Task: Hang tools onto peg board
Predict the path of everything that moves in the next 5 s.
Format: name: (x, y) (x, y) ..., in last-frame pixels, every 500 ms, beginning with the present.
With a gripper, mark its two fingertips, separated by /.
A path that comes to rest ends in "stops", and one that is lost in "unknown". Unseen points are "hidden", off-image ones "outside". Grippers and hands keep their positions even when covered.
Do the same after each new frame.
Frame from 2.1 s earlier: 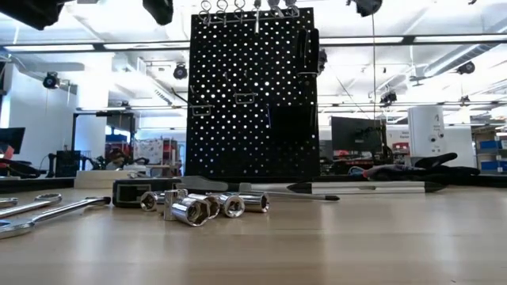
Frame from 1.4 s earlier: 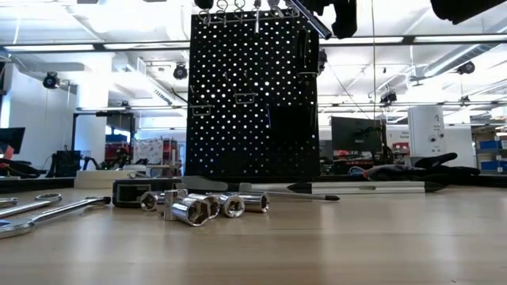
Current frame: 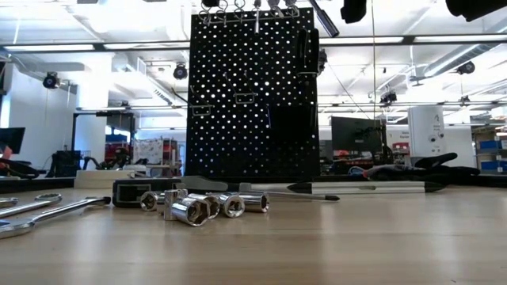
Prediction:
screwdriver with thick steel shaft: (313, 3) (295, 3) hidden hidden hidden hidden hidden (238, 1) (238, 1) (240, 4) (240, 7)
robot's right gripper: outside outside outside outside outside/(282, 4) outside/(283, 9) outside/(283, 12) outside/(282, 13) outside/(282, 17) outside/(280, 17) (266, 2)/(280, 24)

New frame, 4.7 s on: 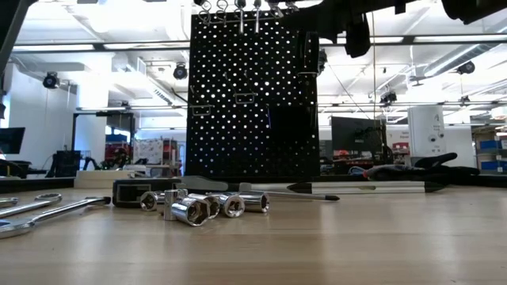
grey-handled Phillips screwdriver: (247, 190) (247, 190) (247, 190) (247, 190) (248, 191) (233, 130) (230, 80) (227, 44) (217, 28) (209, 17) (197, 3)
robot's left gripper: outside outside outside outside (151, 47)/(154, 37) (152, 50)/(156, 42) (158, 29)/(161, 14) (175, 16)/outside outside outside outside
robot's right gripper: outside/(280, 21) (267, 22)/(281, 41) (226, 81)/(238, 101) (197, 171)/(215, 171) (216, 207)/(223, 206) (201, 142)/(207, 142) (206, 51)/(211, 57) (201, 2)/(204, 11) outside/(195, 6) outside/(197, 7) (190, 63)/(212, 92)

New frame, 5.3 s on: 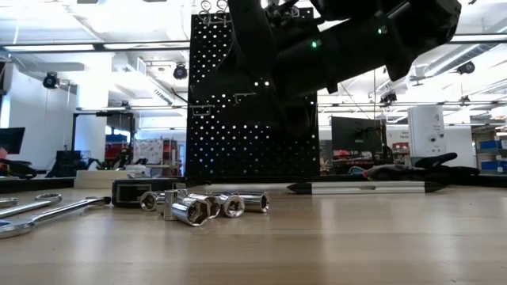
robot's left gripper: outside outside outside outside outside outside outside outside outside outside (191, 73)/(194, 50)
robot's right gripper: (197, 93)/(219, 115) (203, 111)/(225, 130) (206, 120)/(228, 136) (207, 120)/(228, 136) (207, 120)/(228, 137) (209, 124)/(230, 140) (208, 123)/(230, 140) (210, 107)/(229, 120) (281, 67)/(282, 67) (353, 164)/(349, 157) (362, 191)/(354, 180)

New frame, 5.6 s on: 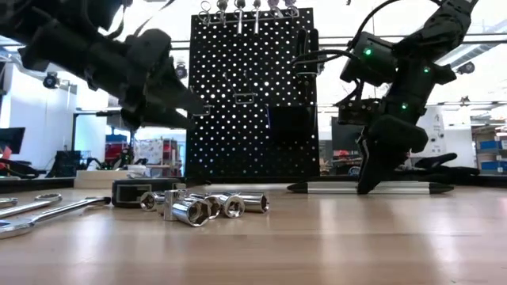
silver and black spirit level: (370, 188) (359, 135) (346, 89) (331, 71) (315, 53) (308, 45) (301, 49) (254, 97) (236, 116) (245, 89) (239, 59)
robot's left gripper: (194, 125)/(203, 111) (217, 109)/(225, 85) (259, 65)/(269, 34) (265, 49)/(280, 21) (266, 46)/(280, 17) (276, 47)/(290, 18) (292, 26)/(294, 22) (251, 79)/(253, 76) (235, 97)/(235, 93) (256, 77)/(256, 74) (246, 43)/(243, 39)
robot's right gripper: (371, 201)/(368, 199) (350, 127)/(355, 126) (332, 83)/(345, 82) (303, 56)/(320, 54) (294, 40)/(312, 40) (288, 33)/(306, 32) (286, 32)/(304, 31) outside/(294, 5) outside/(276, 5) (252, 27)/(270, 31) (244, 80)/(257, 89)

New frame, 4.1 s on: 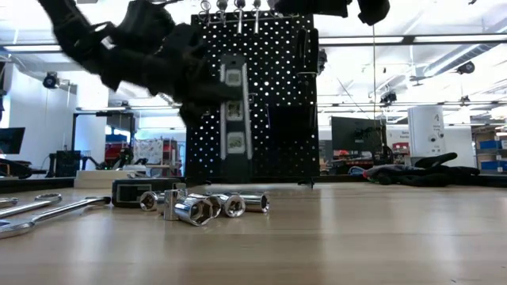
silver and black spirit level: (235, 117) (248, 82) (237, 54) (241, 58) (238, 70) (243, 93) (241, 97) (238, 102) (242, 101) (250, 81) (259, 56)
robot's left gripper: (239, 102)/(239, 99) (255, 69)/(254, 65) (244, 40)/(241, 36) (247, 42)/(245, 38) (244, 57)/(241, 42) (185, 82)/(189, 72) (179, 76)/(183, 64) (174, 38)/(171, 21) (163, 58)/(165, 50) (162, 63)/(164, 55) (162, 64)/(164, 57)
robot's right gripper: outside/(277, 8) (232, 46)/(246, 52) (253, 77)/(268, 83) (233, 70)/(245, 80) (229, 75)/(231, 77) (236, 104)/(238, 106) (236, 119)/(238, 122) (219, 80)/(221, 84) (231, 106)/(233, 111) (228, 119)/(230, 123) (225, 115)/(228, 118)

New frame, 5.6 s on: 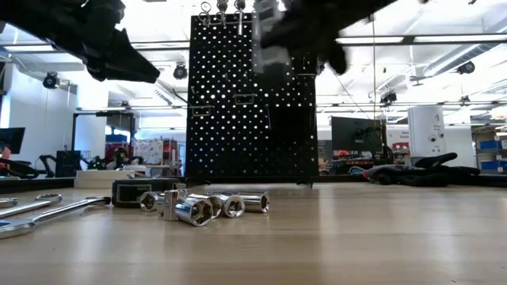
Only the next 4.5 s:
silver and black spirit level: (270, 25) (262, 17) (253, 8) (246, 2) (246, 5) (246, 2) (246, 1) (246, 2) (240, 7) (235, 12)
robot's left gripper: (155, 80)/(158, 75) (169, 33)/(162, 15) (209, 38)/(202, 16) (234, 54)/(231, 32) (228, 60)/(224, 39) (234, 65)/(232, 40) (248, 75)/(250, 53) (253, 46)/(252, 26) (253, 42)/(253, 34) (247, 60)/(247, 56)
robot's right gripper: (262, 47)/(265, 51) (276, 13)/(276, 17) outside outside (237, 9)/(238, 13) outside outside outside outside outside/(248, 28)

